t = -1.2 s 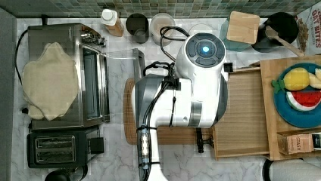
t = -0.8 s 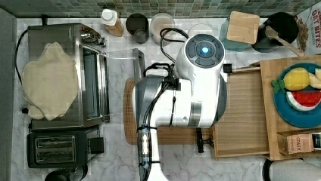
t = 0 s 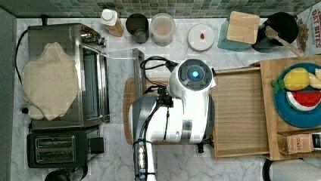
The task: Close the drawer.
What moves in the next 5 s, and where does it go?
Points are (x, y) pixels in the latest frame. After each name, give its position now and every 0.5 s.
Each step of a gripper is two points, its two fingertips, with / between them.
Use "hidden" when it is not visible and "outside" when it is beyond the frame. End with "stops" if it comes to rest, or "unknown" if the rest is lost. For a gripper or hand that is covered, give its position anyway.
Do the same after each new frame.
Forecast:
wooden drawer with black handle: (238, 114) (238, 114) (238, 114) (238, 114) (238, 114) (246, 113) (266, 111) (285, 110) stops
gripper: (177, 99)/(173, 98) (178, 99)/(173, 98) (180, 102)/(176, 102) (181, 115)/(177, 115) (186, 110)/(182, 110) (202, 112)/(198, 113) (221, 109)/(217, 109) (247, 111)/(243, 111) stops

